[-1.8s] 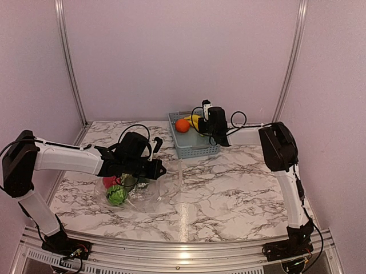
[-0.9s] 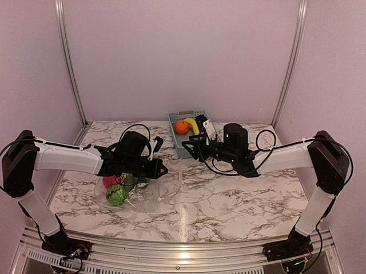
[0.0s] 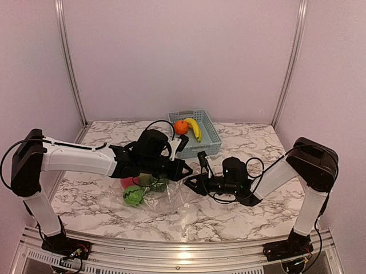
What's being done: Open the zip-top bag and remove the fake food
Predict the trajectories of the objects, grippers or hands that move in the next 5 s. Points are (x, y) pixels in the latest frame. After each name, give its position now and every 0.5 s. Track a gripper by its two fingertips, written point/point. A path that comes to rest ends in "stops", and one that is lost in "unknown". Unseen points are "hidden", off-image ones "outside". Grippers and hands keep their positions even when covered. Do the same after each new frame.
clear zip-top bag: (154, 190) (163, 193) (163, 192) (163, 192) (166, 192) (167, 193) (166, 194) (165, 195) (161, 191) stops
dark green toy vegetable: (158, 183) (169, 184) (170, 182) (169, 182) (176, 187) (183, 192) (184, 195) (194, 196) (209, 189) (219, 156) (210, 124)
orange-green toy mango: (145, 178) (155, 180) (154, 179) (153, 179) (163, 181) (168, 184) (168, 184) (167, 185) (159, 182) (156, 180) (156, 180)
striped toy watermelon: (133, 196) (144, 197) (144, 198) (144, 198) (159, 202) (164, 204) (163, 204) (158, 205) (153, 200) stops
red toy apple: (129, 182) (138, 183) (138, 182) (137, 183) (141, 194) (145, 197) (144, 197) (140, 196) (133, 195) stops
robot's left gripper: (192, 173)/(192, 173) (191, 173)/(199, 175) (140, 159)/(153, 158) (134, 173)/(145, 172) (154, 181)/(157, 181) (160, 182)/(160, 182) (155, 181)/(155, 181) (150, 179)/(150, 179) (139, 174)/(139, 174) stops
robot's right gripper: (183, 181)/(186, 180) (186, 184)/(192, 182) (185, 187)/(193, 186) (182, 187)/(191, 186) (176, 183)/(186, 181) (175, 184)/(186, 181) (174, 192)/(188, 185) (184, 200)/(195, 193) (198, 196)/(208, 189) (210, 160)/(221, 155) (201, 124)/(212, 121)

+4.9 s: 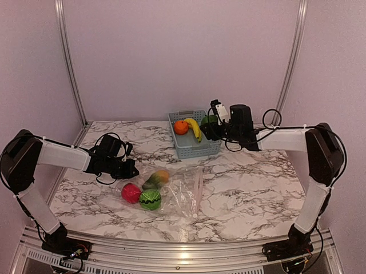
dark green toy vegetable: (210, 123) (207, 133) (207, 139) (205, 141) stops
orange-green toy mango: (156, 180) (157, 180) (157, 180) (157, 180) (157, 180) (157, 180) (157, 180) (159, 181) (162, 182) (166, 183) (174, 184)
striped toy watermelon: (150, 199) (150, 199) (150, 199) (150, 199) (150, 199) (150, 199) (150, 199) (151, 199) (158, 201) (165, 203) (165, 205)
red toy apple: (132, 192) (132, 192) (132, 192) (132, 192) (132, 191) (132, 191) (132, 191) (133, 191) (139, 196) (143, 200) (142, 202)
robot's left gripper: (138, 173)/(138, 173) (138, 173)/(138, 173) (139, 172)/(139, 172) (139, 171)/(139, 171) (139, 171)/(139, 171) (139, 171)/(139, 171) (140, 172)/(140, 172) (142, 173)/(142, 173) (152, 180)/(152, 180) (162, 186)/(162, 186) (149, 181)/(149, 181)
robot's right gripper: (201, 128)/(212, 124) (194, 126)/(206, 123) (196, 126)/(210, 123) (205, 129)/(217, 126) (205, 172)/(211, 168) (195, 195)/(199, 192) (188, 195)/(191, 193) (169, 193)/(172, 190) (162, 184)/(170, 180) (160, 184)/(171, 180) (173, 190)/(180, 186)

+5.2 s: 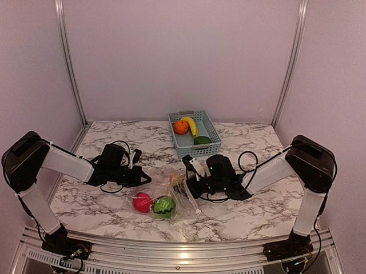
clear zip-top bag: (162, 193) (158, 187) (158, 186) (157, 186) (157, 186) (157, 186) (157, 186) (157, 186) (157, 187) (155, 188) (149, 189)
orange-green toy mango: (179, 184) (203, 185) (209, 163) (207, 140) (199, 123) (202, 126) (204, 131) stops
striped toy watermelon: (164, 207) (159, 194) (158, 193) (157, 193) (157, 194) (157, 194) (157, 194) (157, 194) (157, 194) (156, 195) (154, 197)
red toy apple: (143, 203) (135, 197) (135, 197) (134, 197) (134, 197) (134, 197) (134, 197) (134, 197) (134, 197) (133, 197) (131, 197)
robot's left gripper: (149, 180)/(149, 180) (135, 177)/(135, 177) (133, 177)/(133, 177) (133, 178)/(133, 178) (133, 179)/(133, 179) (133, 179)/(133, 179) (133, 179)/(133, 179) (133, 179)/(133, 179) (133, 178)/(134, 178) (135, 178)/(135, 178) (137, 178)/(138, 178)
robot's right gripper: (176, 188)/(183, 183) (194, 195)/(201, 190) (204, 176)/(212, 172) (199, 131)/(208, 128) (193, 126)/(203, 123) (197, 126)/(211, 122) (200, 122)/(213, 118) (207, 154)/(214, 151) (194, 179)/(197, 177) (175, 188)/(178, 185) (160, 199)/(165, 191)

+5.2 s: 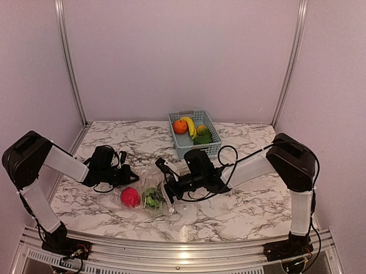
clear zip-top bag: (145, 190) (141, 192) (144, 193) (146, 193) (148, 194) (151, 192) stops
striped toy watermelon: (153, 198) (152, 199) (158, 200) (167, 201) (182, 199) (202, 167) (203, 136) (190, 136) (183, 136) stops
robot's left gripper: (138, 178)/(138, 178) (138, 178)/(138, 178) (136, 178)/(136, 178) (136, 178)/(136, 178) (131, 176)/(131, 176) stops
robot's right gripper: (152, 197)/(158, 188) (144, 200)/(151, 189) (154, 203)/(161, 191) (158, 204)/(165, 193) (178, 204)/(185, 193) (194, 181)/(202, 171) (197, 127)/(208, 123) (186, 131)/(198, 127) (185, 130)/(198, 125) (198, 103)/(212, 97) (207, 146)/(216, 142)

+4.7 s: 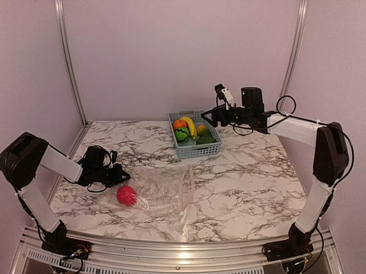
clear zip-top bag: (153, 191) (153, 191) (152, 191) (149, 192) (146, 191) (143, 190) (143, 192) (145, 187) (146, 183) stops
red toy apple: (126, 195) (126, 195) (126, 195) (126, 197) (125, 198) (119, 197) (120, 201) (132, 193) (172, 200) (181, 201) (183, 198)
robot's left gripper: (129, 177)/(129, 177) (130, 177)/(130, 177) (130, 177)/(130, 177) (129, 179)/(129, 179) (126, 176)/(131, 171) (106, 180)/(120, 173) (105, 194)/(113, 189) (119, 179)/(119, 179) (125, 168)/(125, 168) stops
robot's right gripper: (202, 116)/(214, 110) (203, 163)/(209, 160) (188, 187)/(190, 186) (168, 192)/(169, 192) (162, 194)/(163, 195) (168, 195)/(169, 195) (169, 196)/(171, 196) (164, 199)/(166, 197) (167, 196)/(171, 187) (166, 203)/(172, 190) (174, 210)/(181, 197)

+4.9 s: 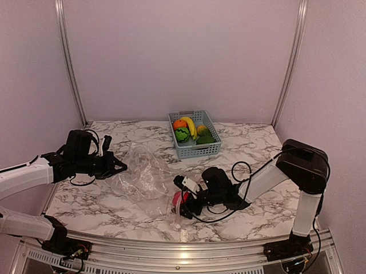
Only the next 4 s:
clear zip-top bag: (145, 182) (146, 181) (144, 179) (141, 177) (139, 176) (141, 176) stops
red toy apple: (182, 200) (188, 191) (191, 168) (194, 140) (196, 127) (192, 138) (187, 144) (184, 144) (184, 143)
robot's left gripper: (126, 168)/(127, 168) (122, 167)/(122, 167) (112, 167)/(112, 167) (111, 168)/(111, 168) (111, 168)/(111, 168) (113, 168)/(113, 168) (110, 173)/(115, 170) (100, 164)/(117, 155) (104, 148)/(121, 141)
robot's right gripper: (173, 210)/(180, 196) (178, 201)/(184, 188) (197, 189)/(206, 178) (194, 132)/(205, 127) (186, 133)/(197, 128) (187, 132)/(201, 127) (194, 128)/(209, 121) (208, 145)/(222, 139) (216, 154)/(230, 149)

